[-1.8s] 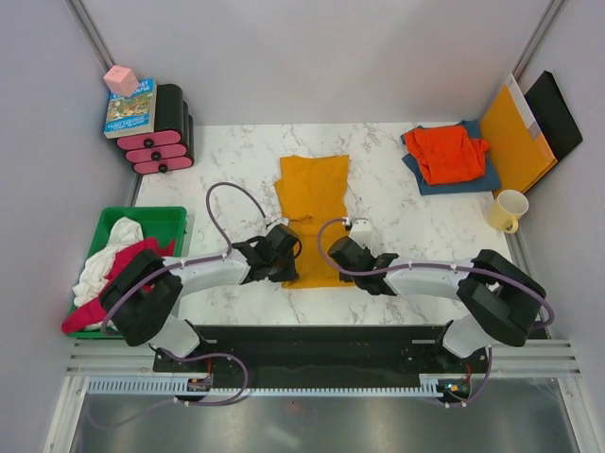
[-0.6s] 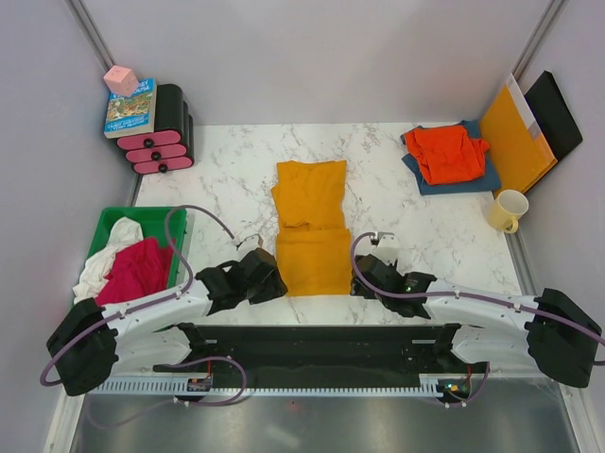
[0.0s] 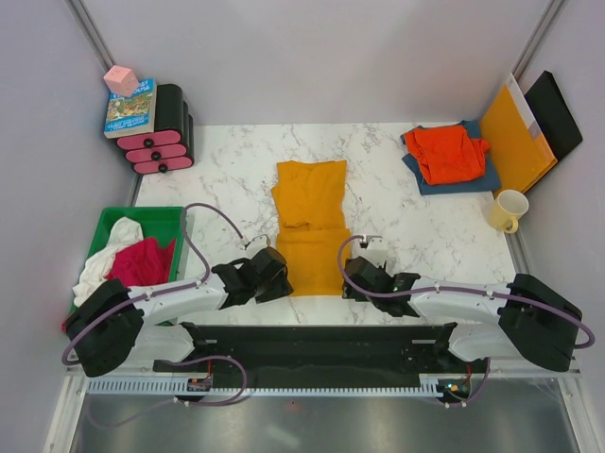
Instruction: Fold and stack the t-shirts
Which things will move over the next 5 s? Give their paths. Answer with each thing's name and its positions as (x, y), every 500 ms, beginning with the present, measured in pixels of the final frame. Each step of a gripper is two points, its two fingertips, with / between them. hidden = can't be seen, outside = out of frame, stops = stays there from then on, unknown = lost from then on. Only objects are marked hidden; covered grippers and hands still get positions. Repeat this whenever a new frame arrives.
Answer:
mustard-yellow t-shirt: (312, 228) (313, 231) (317, 237) (317, 234) (316, 225) (315, 214) (314, 203) (314, 201) (316, 205) (320, 219) (320, 219)
robot's left gripper: (276, 293)/(291, 289) (282, 294)/(286, 293) (287, 300)/(287, 300) (289, 290)/(289, 290) (294, 241)/(294, 241) (280, 199)/(280, 199) (293, 170)/(293, 170) (277, 171)/(297, 166) (302, 200)/(303, 199) (298, 235)/(299, 234) (289, 220)/(299, 218)
robot's right gripper: (343, 287)/(362, 287) (346, 291)/(353, 291) (351, 302)/(351, 302) (354, 285)/(354, 285) (343, 238)/(343, 238) (347, 193)/(347, 193) (346, 172)/(346, 172) (335, 166)/(355, 168) (328, 200)/(328, 200) (331, 223)/(331, 223) (325, 201)/(351, 201)

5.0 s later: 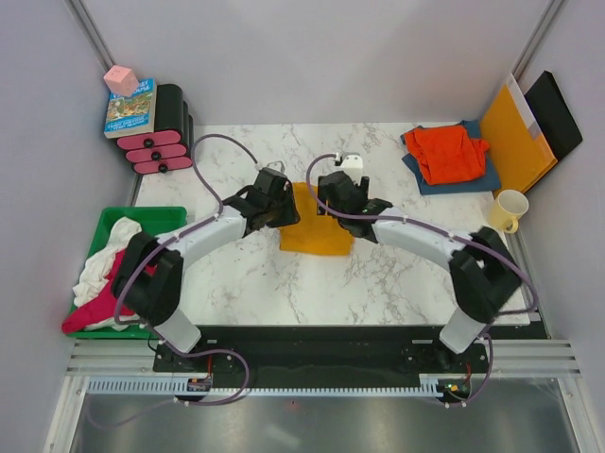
robot's left gripper: (289, 220)/(299, 218) (277, 232)/(286, 231) (280, 254)/(290, 254) (275, 257)/(285, 258) (279, 261)/(289, 262) (292, 252)/(310, 252) (285, 237)/(309, 235) (287, 219)/(305, 217) (303, 223)/(311, 223) stops
robot's right gripper: (325, 201)/(352, 201) (389, 207)/(425, 211) (424, 222)/(456, 229) (417, 211)/(448, 215) (416, 211)/(446, 215) (413, 211)/(444, 214) (385, 176)/(412, 167) (381, 220)/(400, 211) (376, 222)/(389, 217) (352, 225)/(374, 219) (338, 224)/(359, 219)

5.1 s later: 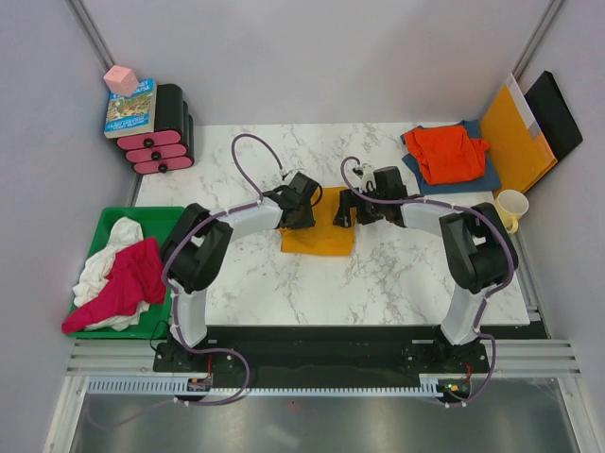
mustard-yellow t-shirt: (320, 219) (320, 220) (320, 222) (333, 224) (363, 204) (394, 170) (402, 158) (419, 150) (434, 144) (441, 143) (447, 143)
robot's left gripper: (303, 225)/(310, 224) (302, 227)/(310, 225) (302, 227)/(310, 226) (303, 229)/(318, 227) (295, 230)/(317, 227) (295, 257)/(318, 255) (301, 268)/(323, 266) (303, 275)/(325, 274) (306, 276)/(328, 275) (311, 276)/(333, 275) (319, 276)/(341, 275)
robot's right gripper: (335, 223)/(356, 218) (332, 223)/(352, 218) (341, 227)/(343, 227) (351, 226)/(351, 226) (381, 202)/(381, 202) (406, 160)/(406, 160) (413, 142)/(413, 142) (439, 130)/(439, 130) (459, 129)/(459, 129) (468, 132)/(468, 132) (477, 145)/(477, 145)

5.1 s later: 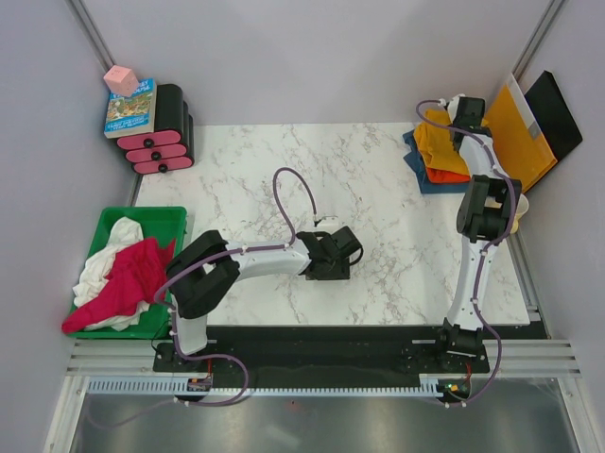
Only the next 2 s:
robot's left gripper: (321, 276)/(343, 275) (326, 277)/(349, 277) (331, 279)/(353, 279) (335, 280)/(357, 280) (340, 281)/(363, 281)
robot's right gripper: (478, 145)/(478, 145) (469, 132)/(500, 127) (465, 148)/(465, 148) (462, 149)/(462, 149) (440, 151)/(440, 151)

